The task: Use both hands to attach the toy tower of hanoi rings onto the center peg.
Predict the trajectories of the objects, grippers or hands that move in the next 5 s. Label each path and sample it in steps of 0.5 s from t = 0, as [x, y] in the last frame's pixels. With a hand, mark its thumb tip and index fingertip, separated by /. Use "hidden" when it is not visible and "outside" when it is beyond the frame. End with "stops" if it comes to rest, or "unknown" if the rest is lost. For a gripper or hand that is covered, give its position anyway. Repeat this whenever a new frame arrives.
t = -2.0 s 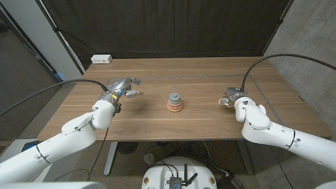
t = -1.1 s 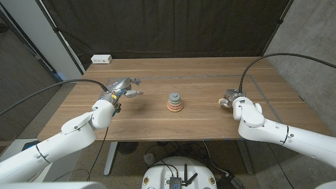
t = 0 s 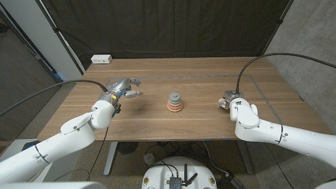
small beige ring topper: [223, 102] [223, 102] [223, 102] [222, 101] [222, 96] [221, 93] [218, 91] [213, 90] [207, 88] [201, 86] [195, 85]
right robot hand: [219, 103]/[224, 99] [219, 104]/[224, 99] [219, 104]/[224, 99] [219, 103]/[223, 98] [220, 99]/[223, 93] [219, 96]/[221, 90] [217, 94]/[218, 88] [213, 93]/[213, 85] [207, 92]/[207, 84] [202, 89]/[200, 81] [197, 88]/[193, 80]

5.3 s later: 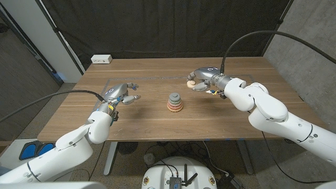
small beige ring topper: [191, 84] [186, 84] [181, 85] [178, 86] [176, 87] [174, 89] [174, 91] [174, 92] stops
right robot hand: [193, 88]/[189, 80] [188, 88]/[184, 80] [184, 89]/[180, 81] [181, 90]/[176, 82] [178, 90]/[174, 82] [176, 92]/[172, 84] [176, 94]/[172, 86] [176, 95]/[172, 88] stops

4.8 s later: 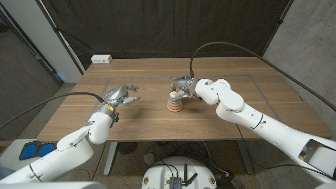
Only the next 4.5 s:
left robot hand: [140, 98]/[138, 88] [140, 98]/[138, 88] [140, 97]/[138, 88] [140, 97]/[138, 88] [140, 96]/[138, 87] [139, 94]/[137, 85] [139, 93]/[136, 83] [139, 90]/[135, 80] [140, 89]/[137, 79] [141, 89]/[138, 79]
right robot hand: [176, 97]/[172, 90] [176, 97]/[170, 90] [177, 97]/[171, 89] [178, 96]/[173, 87] [182, 93]/[178, 84] [188, 90]/[186, 81] [196, 86]/[194, 76] [204, 82]/[203, 72] [210, 83]/[209, 73] [213, 83]/[212, 73]

